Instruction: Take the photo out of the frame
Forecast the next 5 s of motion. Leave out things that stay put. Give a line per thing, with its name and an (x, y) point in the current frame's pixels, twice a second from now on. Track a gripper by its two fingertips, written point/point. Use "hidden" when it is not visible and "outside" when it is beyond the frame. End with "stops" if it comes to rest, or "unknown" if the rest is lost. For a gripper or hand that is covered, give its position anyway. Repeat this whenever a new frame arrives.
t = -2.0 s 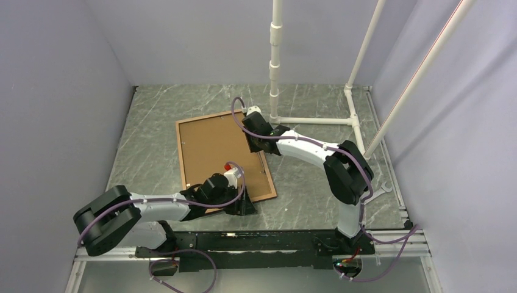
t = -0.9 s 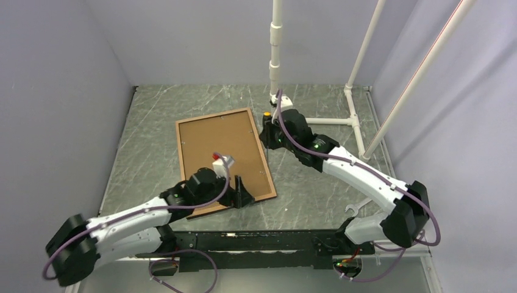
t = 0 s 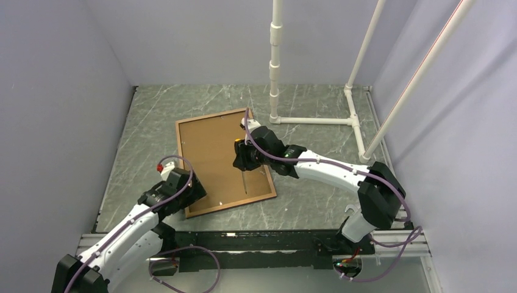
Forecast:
wooden picture frame: (221, 159) (228, 157) (233, 155) stops
black and orange screwdriver: (242, 162) (231, 155) (218, 149) (205, 150) (201, 154) (200, 157) (200, 161) (200, 166) (230, 162) (249, 158) (244, 152)
robot's left gripper: (184, 204)/(204, 192) (196, 198)/(211, 186) (177, 178)/(187, 167) (184, 173)/(193, 166) (190, 173)/(195, 169) (192, 171)/(194, 169) (193, 170)/(196, 168) (194, 170)/(196, 168) (188, 170)/(196, 165) (213, 165)/(226, 165) (237, 185)/(246, 188)
robot's right gripper: (234, 164)/(238, 162) (229, 153)/(233, 152) (214, 150)/(218, 149) (197, 150)/(201, 149) (195, 152)/(199, 151) (194, 155)/(198, 154) (195, 161)/(199, 159) (195, 166)/(200, 164) (213, 153)/(218, 152) (242, 156)/(246, 156) (233, 154)/(235, 155)

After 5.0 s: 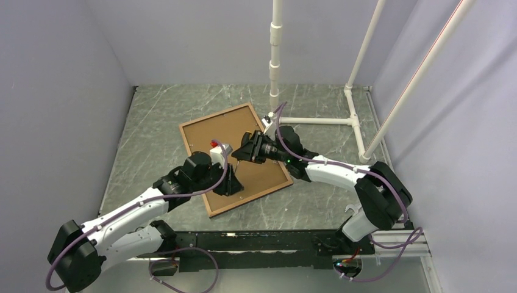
black and orange screwdriver: (243, 151) (243, 157) (254, 164) (255, 167) (258, 167) (270, 151) (273, 144) (275, 141) (274, 138) (270, 134) (267, 132)
robot's left gripper: (238, 185)/(243, 187) (237, 186)/(238, 187) (236, 199)/(236, 199) (234, 203)/(234, 203) (230, 200)/(234, 206) (191, 180)/(208, 174) (189, 183)/(204, 175) (192, 183)/(200, 179) (196, 180)/(200, 178) stops
robot's right gripper: (233, 154)/(235, 155) (237, 164)/(247, 162) (247, 173)/(254, 168) (249, 176)/(252, 173) (250, 178)/(251, 177) (268, 147)/(274, 146) (271, 138)/(277, 138) (270, 138)/(276, 137) (270, 136)/(277, 134) (266, 133)/(272, 131) (264, 131)/(270, 130)

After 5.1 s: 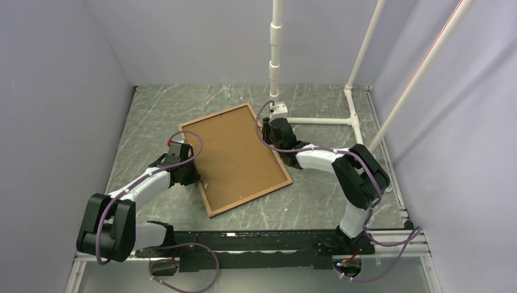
black and orange screwdriver: (267, 132) (263, 130) (259, 126) (246, 126) (250, 125) (231, 153) (223, 165) (216, 168) (210, 168) (208, 169) (208, 174)
robot's left gripper: (197, 180)/(200, 179) (196, 180)/(199, 179) (197, 181)/(201, 179) (215, 192)/(218, 191) (200, 192)/(211, 188) (180, 173)/(192, 161) (176, 166)/(187, 155) (182, 158)/(185, 155) stops
robot's right gripper: (263, 130)/(269, 129) (259, 128)/(266, 127) (254, 125)/(260, 125) (240, 127)/(246, 126) (245, 126)/(251, 125) (222, 160)/(227, 157) (219, 165)/(224, 161) (211, 171)/(216, 166) (206, 170)/(211, 165) (203, 169)/(208, 164) (206, 176)/(211, 171)

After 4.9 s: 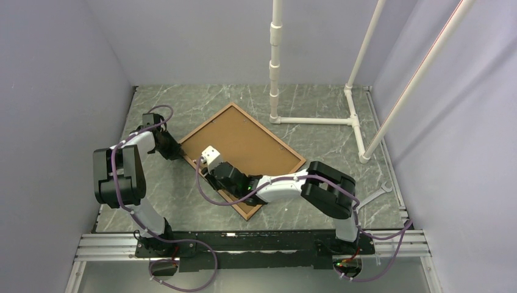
wooden picture frame: (240, 156) (238, 157) (238, 157) (238, 157) (238, 157) (238, 157) (236, 158) (224, 162) stops
black and orange screwdriver: (209, 175) (200, 170) (200, 167) (229, 156) (279, 150) (283, 154) (286, 155) (298, 164) (298, 165) (305, 164) (316, 161)
robot's left gripper: (183, 156)/(185, 154) (183, 155)/(185, 153) (183, 155)/(184, 153) (179, 160)/(189, 152) (188, 161)/(207, 154) (202, 185)/(212, 175) (208, 181)/(208, 181) (198, 194)/(199, 194) (191, 190)/(201, 176) (244, 180)/(257, 181) (258, 196)/(269, 201)
robot's right gripper: (206, 176)/(211, 171) (200, 173)/(205, 168) (202, 173)/(206, 168) (227, 149)/(233, 145) (276, 155)/(282, 153) (279, 159)/(286, 157) (281, 159)/(288, 158) (295, 167)/(302, 167) (294, 169)/(301, 169) (302, 165)/(309, 165) (313, 163)/(321, 163)

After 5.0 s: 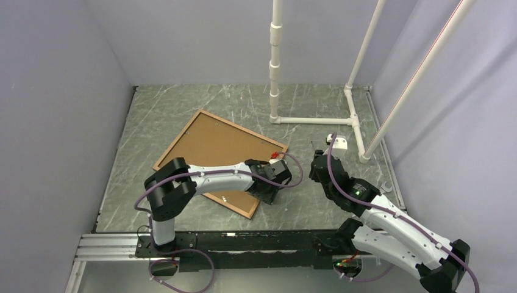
wooden picture frame: (222, 159) (221, 159) (211, 158) (198, 158) stops
black and orange screwdriver: (317, 160) (318, 161) (316, 162) (306, 165) (287, 170) (268, 174) (252, 176) (247, 179) (244, 181) stops
robot's left gripper: (258, 196)/(268, 201) (258, 197)/(260, 198) (252, 192)/(255, 192) (249, 171)/(251, 170) (240, 167)/(255, 160) (216, 187)/(227, 184) (222, 190)/(225, 189) (223, 195)/(224, 195) (224, 192)/(226, 192) (231, 189)/(232, 189) (231, 192)/(231, 192)
robot's right gripper: (313, 163)/(321, 164) (315, 164)/(323, 165) (313, 164)/(320, 165) (304, 168)/(311, 168) (294, 175)/(301, 174) (263, 177)/(270, 175) (255, 179)/(262, 177) stops

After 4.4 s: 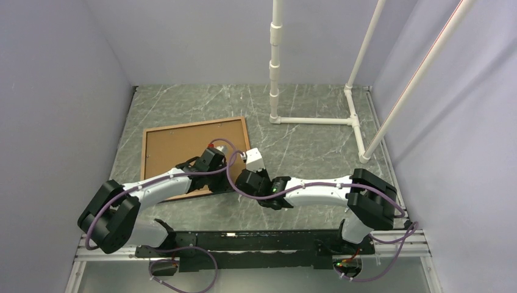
black and orange screwdriver: (243, 182) (242, 183) (243, 183) (243, 182) (246, 173) (251, 160) (265, 159) (267, 168) (273, 168) stops
robot's left gripper: (231, 189)/(232, 189) (231, 192)/(231, 192) (228, 192)/(230, 192) (226, 182)/(230, 182) (227, 182)/(229, 182) (223, 182)/(228, 182) (206, 178)/(221, 176) (148, 180)/(166, 164) (131, 181)/(146, 165) (143, 179)/(151, 172) (153, 178)/(153, 178)
robot's right gripper: (253, 181)/(259, 178) (253, 181)/(259, 178) (254, 180)/(260, 178) (254, 181)/(260, 178) (250, 173)/(256, 170) (249, 166)/(255, 163) (263, 167)/(270, 164) (265, 175)/(271, 172) (271, 176)/(276, 172) stops

